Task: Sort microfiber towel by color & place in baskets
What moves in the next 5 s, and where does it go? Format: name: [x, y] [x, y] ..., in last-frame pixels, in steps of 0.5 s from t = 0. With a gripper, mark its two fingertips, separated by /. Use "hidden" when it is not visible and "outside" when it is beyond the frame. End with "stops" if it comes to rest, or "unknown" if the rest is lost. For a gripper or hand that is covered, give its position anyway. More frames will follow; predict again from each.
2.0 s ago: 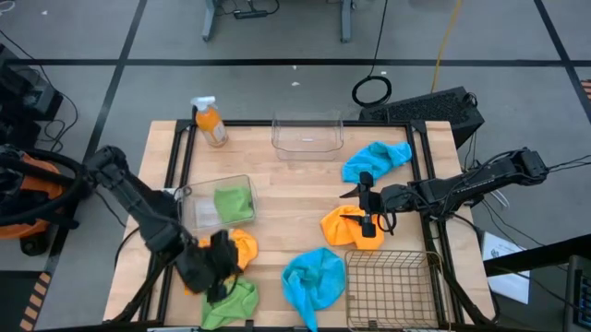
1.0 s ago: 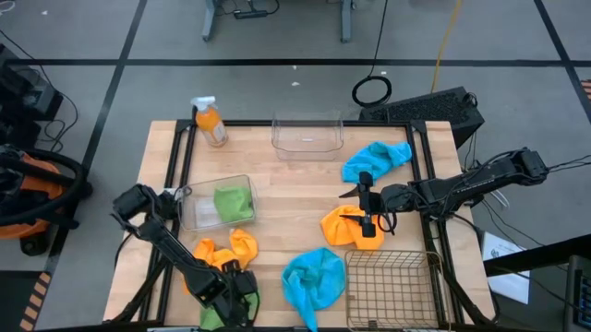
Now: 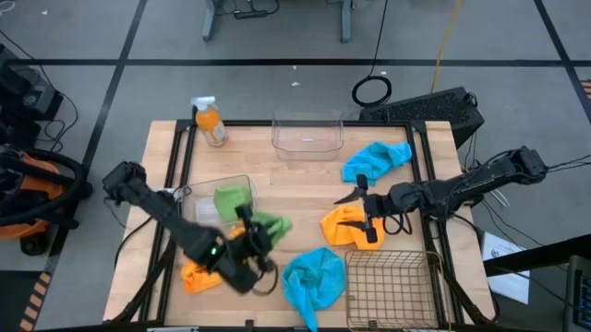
green microfiber towel: [266, 231] [285, 204] [295, 213] [305, 214] [316, 215] [323, 218] [323, 222] [318, 218] stops
robot's left gripper: [281, 220]/[282, 222] [296, 194]/[297, 196] [303, 199]/[305, 201] [318, 199]/[320, 202] [324, 202]/[325, 205] [334, 214]/[335, 217] [335, 221]/[335, 224] [316, 194]/[322, 211] [293, 200]/[299, 223] [316, 214]/[322, 239] [321, 206]/[329, 232]
robot's right gripper: [337, 223]/[334, 205] [333, 225]/[330, 207] [324, 237]/[320, 220] [322, 242]/[325, 229] [317, 237]/[324, 219] [318, 231]/[323, 218] [319, 228]/[320, 225] [321, 224]/[321, 223] stops

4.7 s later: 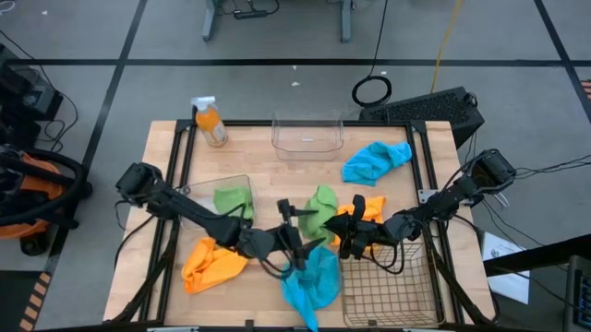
green microfiber towel: [319, 216] [312, 216] [305, 216] [298, 217] [235, 203] [214, 207] stops
robot's left gripper: [319, 209]/[326, 235] [325, 214]/[330, 241] [328, 226]/[329, 235] [299, 215]/[300, 217] [230, 195]/[231, 197] [212, 204]/[212, 206] [207, 207]/[208, 209] [198, 206]/[204, 216] [204, 204]/[209, 216] [220, 200]/[221, 208] [216, 205]/[216, 206]

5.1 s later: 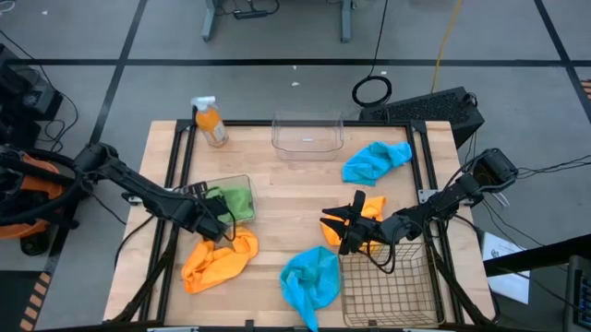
robot's left gripper: [215, 207]/[215, 208] [214, 208]/[214, 209] [217, 201]/[217, 201] [209, 201]/[209, 202] [223, 202]/[224, 203] [215, 201]/[218, 206] [205, 196]/[213, 206] [210, 189]/[218, 200] [209, 204]/[209, 204] [207, 194]/[210, 197] [211, 196]/[214, 199]

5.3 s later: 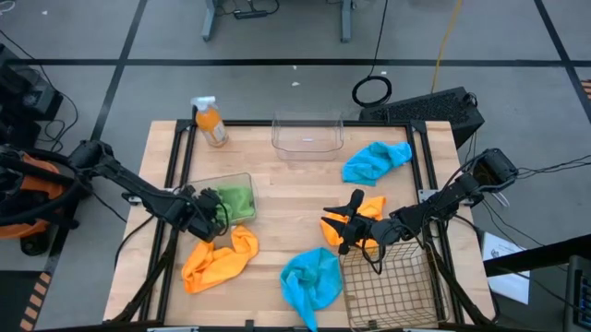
blue microfiber towel: [375, 162] [375, 162] [375, 162] [375, 162] [375, 162] [375, 162] [375, 162] [374, 163] [370, 165] [365, 168] [362, 170]
robot's left gripper: [212, 206]/[214, 208] [211, 203]/[211, 203] [227, 188]/[227, 188] [250, 184]/[250, 185] [254, 181]/[255, 181] [263, 176]/[264, 177] [265, 177]/[265, 177] [267, 182]/[267, 183] stops
robot's right gripper: [322, 216]/[324, 209] [322, 217]/[324, 209] [328, 199]/[331, 192] [353, 177]/[356, 169] [370, 174]/[376, 165] [376, 160]/[388, 150] [384, 154]/[396, 145] [395, 157]/[397, 155] [386, 156]/[388, 155] [368, 162]/[372, 159] [376, 167]/[383, 160]

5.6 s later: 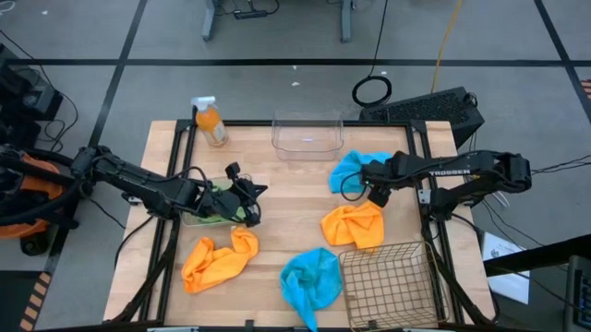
blue microfiber towel: [358, 172] [355, 172] [352, 172] [349, 172] [348, 172] [349, 172] [350, 173] [348, 174] [344, 176] [337, 179] [329, 185]
robot's left gripper: [268, 186]/[268, 187] [268, 186]/[268, 187] [268, 186]/[268, 187] [268, 186]/[268, 187] [268, 186]/[268, 187] [269, 188]/[269, 188] [269, 188]/[269, 189] [269, 189]/[270, 190] [269, 190]/[270, 190] [276, 191]/[276, 192] [302, 200]/[304, 210]
robot's right gripper: [381, 185]/[389, 174] [374, 180]/[378, 174] [365, 174]/[366, 173] [348, 173]/[348, 173] [342, 176]/[346, 171] [358, 170]/[366, 158] [354, 175]/[364, 162] [354, 185]/[364, 172] [351, 184]/[356, 178] [350, 186]/[351, 185] [344, 190]/[344, 190]

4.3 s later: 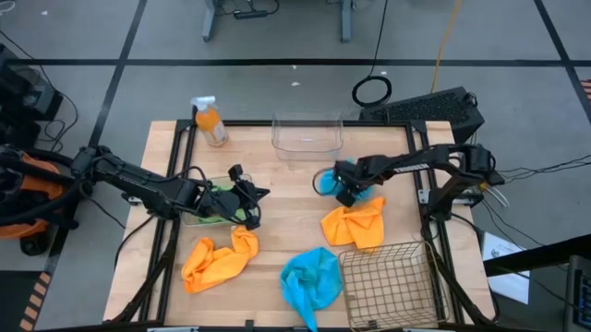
blue microfiber towel: [344, 181] [329, 180] [328, 191] [325, 197] [324, 202] [324, 205] [325, 205] [322, 199] stops
robot's left gripper: [270, 190]/[270, 191] [295, 200]/[295, 202] [310, 197]/[314, 220] [331, 202]/[335, 227] [328, 199]/[331, 221] [327, 200]/[328, 217] [328, 207]/[328, 210] [319, 201]/[320, 202] [317, 199]/[318, 201] [317, 199]/[318, 201] [320, 205]/[321, 207]
robot's right gripper: [354, 186]/[354, 186] [345, 184]/[345, 183] [341, 195]/[341, 195] [335, 203]/[335, 202] [335, 211]/[336, 210] [336, 215]/[337, 214] [336, 215]/[337, 212] [337, 216]/[340, 205] [337, 216]/[342, 203] [330, 215]/[339, 197] [325, 209]/[336, 190]

